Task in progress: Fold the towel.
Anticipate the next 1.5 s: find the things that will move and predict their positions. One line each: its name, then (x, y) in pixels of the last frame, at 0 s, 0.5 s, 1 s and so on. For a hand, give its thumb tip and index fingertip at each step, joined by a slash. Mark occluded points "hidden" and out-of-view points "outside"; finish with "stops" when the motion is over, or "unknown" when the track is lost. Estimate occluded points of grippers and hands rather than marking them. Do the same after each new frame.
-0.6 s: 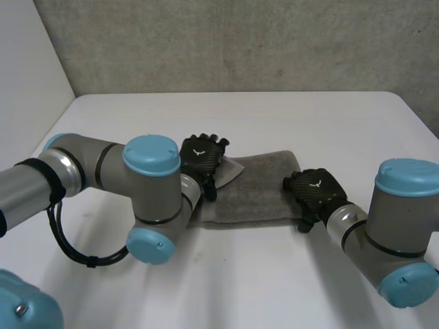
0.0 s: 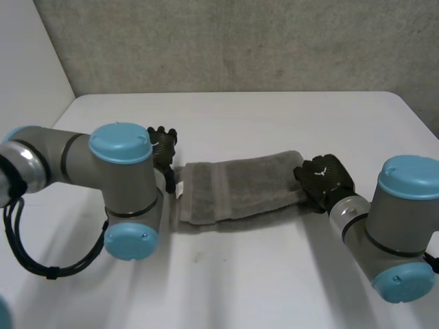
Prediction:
gray towel: (240, 191) (224, 193) (222, 197) (222, 197)
left robot hand: (171, 190)/(174, 133) (133, 181)/(136, 114) (176, 191)/(180, 128) (197, 213)/(195, 156)
right robot hand: (307, 204)/(297, 172) (188, 223)/(169, 205) (233, 217)/(213, 173) (259, 209)/(243, 158)

